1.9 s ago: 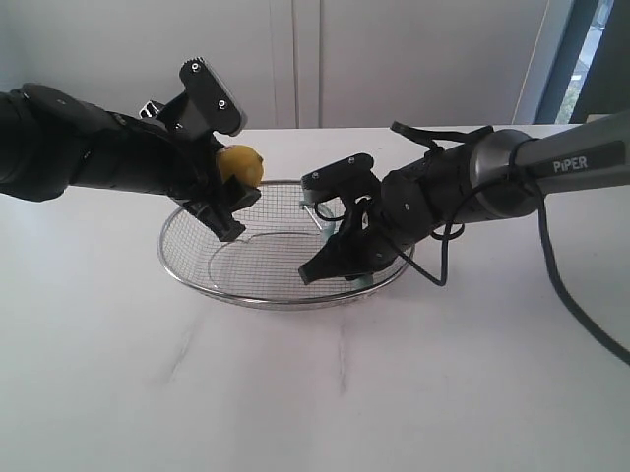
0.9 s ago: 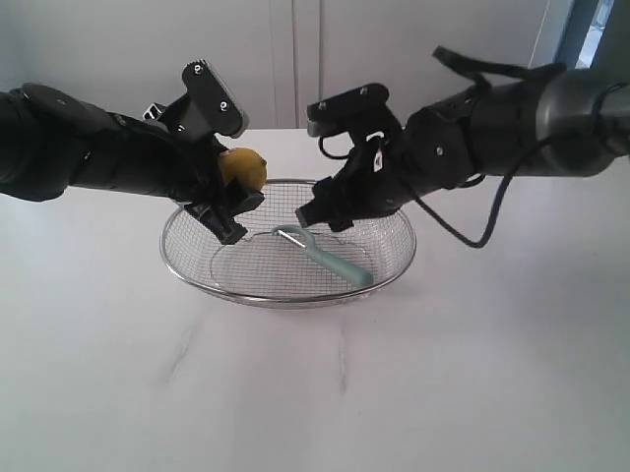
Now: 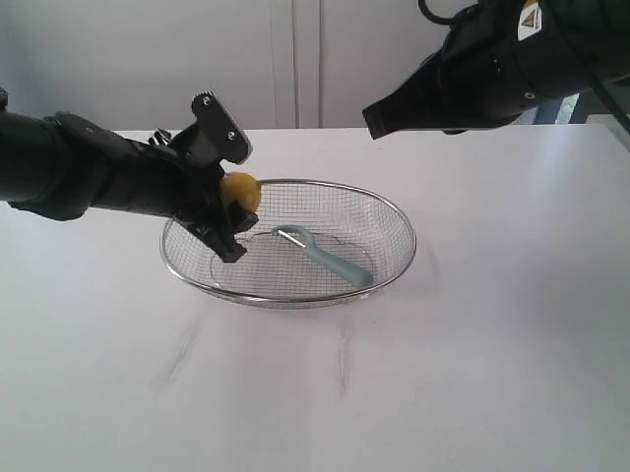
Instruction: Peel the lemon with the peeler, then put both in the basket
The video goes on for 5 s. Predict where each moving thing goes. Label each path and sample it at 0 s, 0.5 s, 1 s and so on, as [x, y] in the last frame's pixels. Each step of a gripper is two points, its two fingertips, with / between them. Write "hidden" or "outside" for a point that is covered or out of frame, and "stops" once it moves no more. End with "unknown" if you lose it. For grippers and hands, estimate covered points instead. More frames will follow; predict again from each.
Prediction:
yellow lemon: [238, 194] [254, 215] [237, 205] [237, 217] [246, 233] [252, 242] [253, 248] stops
robot's left gripper: [229, 186]/[261, 224] [248, 205]/[276, 243] [249, 203]/[279, 230] [228, 222]/[255, 248] [236, 239]/[263, 264] [233, 240]/[265, 270] [231, 224]/[268, 258] [234, 183]/[250, 198] [164, 116]/[167, 118] [29, 130]/[33, 132] [11, 148]/[15, 150]
robot's right gripper: [412, 115]/[413, 114] [415, 142]/[415, 142] [415, 142]/[415, 142] [413, 139]/[413, 139] [415, 142]/[415, 142] [415, 143]/[415, 143] [415, 143]/[415, 143] [415, 143]/[415, 143] [478, 70]/[478, 70] [605, 82]/[605, 82] [628, 77]/outside

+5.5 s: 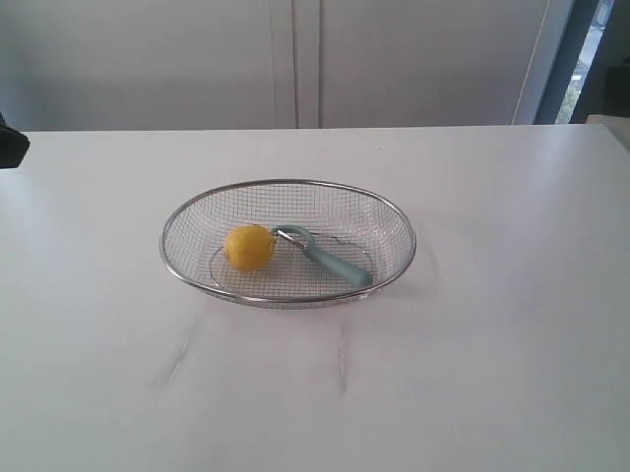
robot's left gripper: [11, 147]/[15, 149] [11, 122]/[15, 125] outside outside outside outside outside stops
robot's right gripper: [628, 77]/outside [628, 77]/outside [628, 77]/outside [628, 77]/outside [628, 77]/outside [628, 77]/outside [628, 77]/outside [628, 77]/outside [628, 77]/outside outside outside

